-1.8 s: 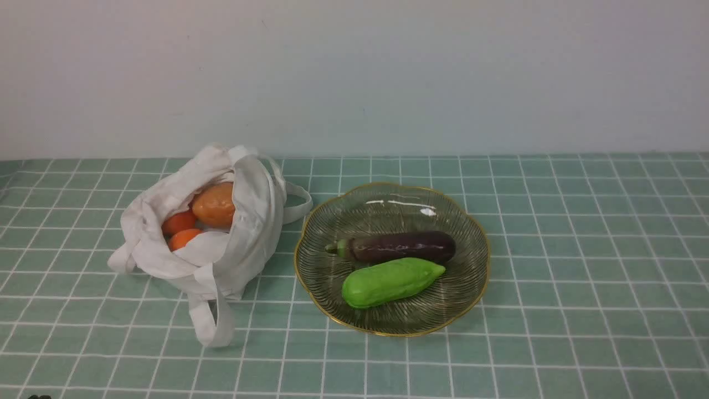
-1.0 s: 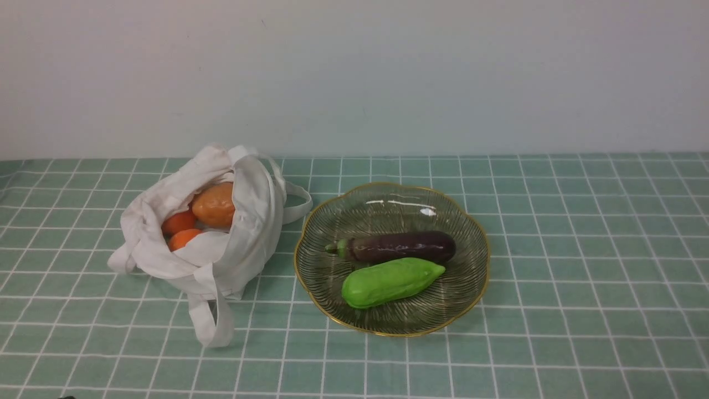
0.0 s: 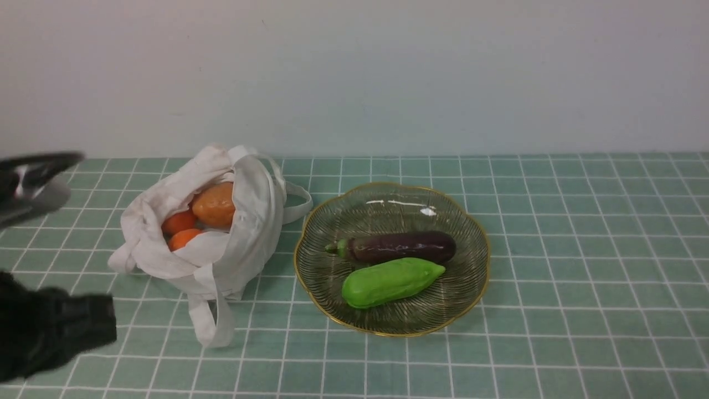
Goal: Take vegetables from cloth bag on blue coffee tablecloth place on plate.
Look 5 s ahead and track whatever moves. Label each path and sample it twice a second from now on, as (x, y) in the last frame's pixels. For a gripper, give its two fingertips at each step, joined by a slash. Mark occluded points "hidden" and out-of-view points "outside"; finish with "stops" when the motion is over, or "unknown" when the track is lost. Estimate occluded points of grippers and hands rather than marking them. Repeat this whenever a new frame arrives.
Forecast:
brown potato: (218, 205) (215, 211) (212, 215) (210, 218) (209, 220) (212, 218) (212, 217) (212, 217) (212, 216) (214, 213) (216, 211)
robot's left gripper: (110, 333)/(110, 333) (150, 215)/(176, 210) (174, 241)/(209, 242) (180, 245)/(192, 246) (179, 219)/(181, 219) (190, 208)/(226, 223) (202, 210)/(224, 224) (201, 201)/(201, 201) (202, 186)/(212, 191) (199, 204)/(230, 221) (203, 204)/(230, 219)

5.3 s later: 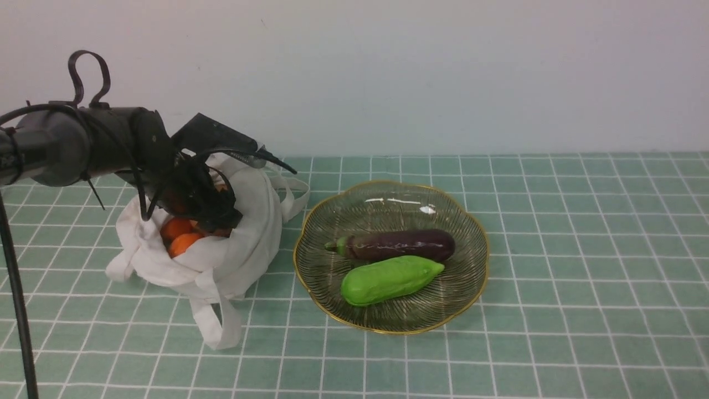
brown potato: (215, 214) (203, 213) (201, 202) (212, 189) (376, 205) (374, 217) stops
robot's left gripper: (200, 207)/(227, 221) (190, 198)/(218, 213) (123, 201)/(154, 220) (186, 193)/(226, 195) (349, 209)/(382, 216) (348, 205)/(395, 216) (308, 188)/(310, 189) (198, 296)/(198, 296) (191, 391)/(191, 391) (166, 374)/(166, 374) outside

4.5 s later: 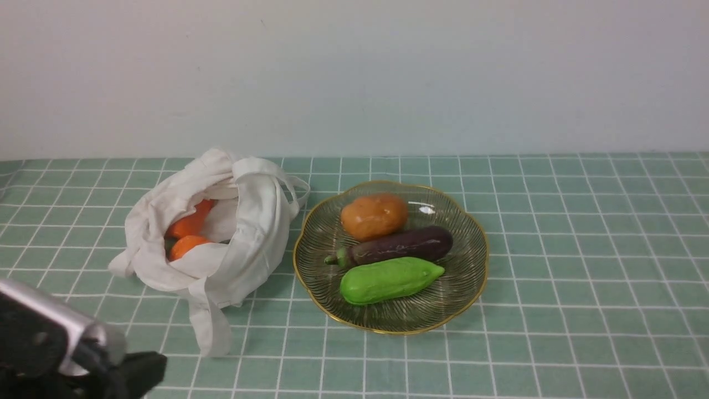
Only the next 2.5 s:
robot's left gripper: (166, 374)/(166, 374) outside outside stops

